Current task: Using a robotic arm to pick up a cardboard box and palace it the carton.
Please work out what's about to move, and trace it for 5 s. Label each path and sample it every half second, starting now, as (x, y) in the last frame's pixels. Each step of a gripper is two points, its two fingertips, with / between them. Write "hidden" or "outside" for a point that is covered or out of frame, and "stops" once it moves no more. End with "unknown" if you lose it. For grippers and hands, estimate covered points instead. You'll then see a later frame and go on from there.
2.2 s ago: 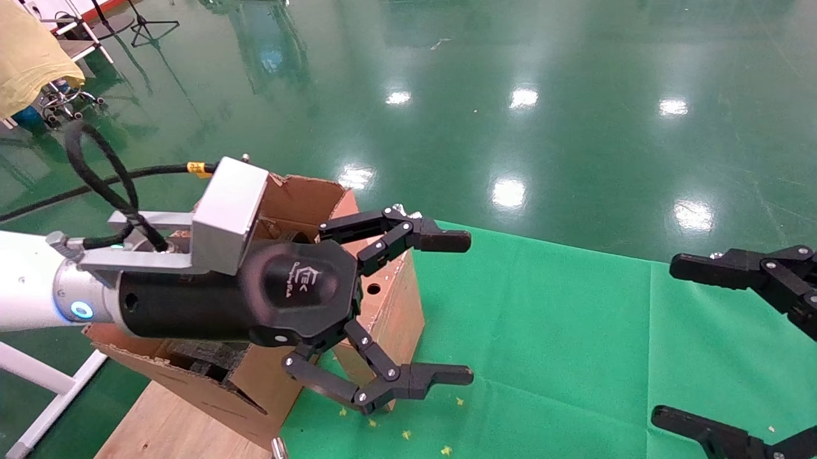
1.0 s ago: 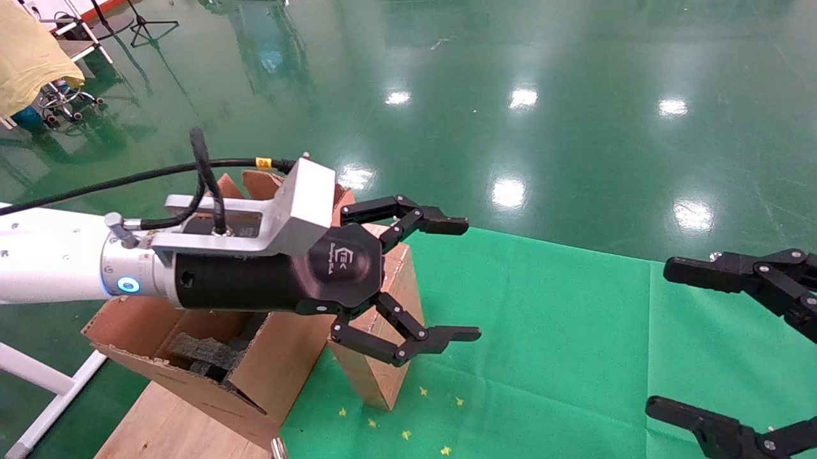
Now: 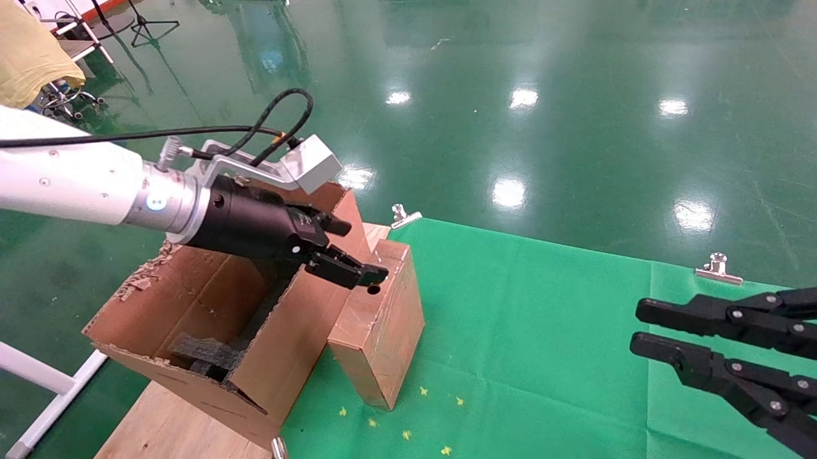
small brown cardboard box: (380, 323) (380, 323) (380, 323) (380, 323) (380, 324) (375, 282) (315, 180) (214, 186) (201, 252) (203, 280) (214, 295)
robot's left gripper: (385, 277)/(362, 235) (383, 312)/(359, 271) (387, 324)/(366, 281) (387, 321)/(366, 280) (388, 317)/(371, 284) (383, 273)/(374, 255) (291, 116)/(279, 102) (205, 163)/(192, 152) (193, 219)/(181, 210) (197, 256)/(184, 248) (216, 283)/(204, 276)
robot's right gripper: (757, 391)/(761, 348) (756, 373)/(756, 363) (756, 371)/(756, 364) (756, 373)/(757, 362) (759, 395)/(763, 344) (777, 435)/(784, 321) outside/(802, 311) stops

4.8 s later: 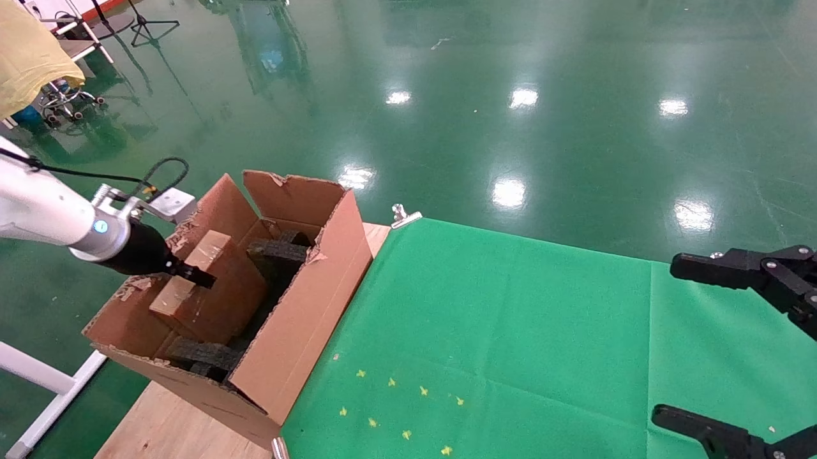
small brown cardboard box: (212, 292) (218, 301) (219, 299) (225, 304) (251, 330) stops
robot's left gripper: (210, 276)/(198, 269) (221, 289)/(208, 282) (222, 291)/(207, 284) (230, 287)/(204, 274) (260, 240)/(230, 224) (268, 222)/(239, 204) (311, 214)/(286, 189) (365, 219)/(344, 182) (417, 252)/(402, 195) (460, 339)/(457, 239) (467, 379)/(470, 260)

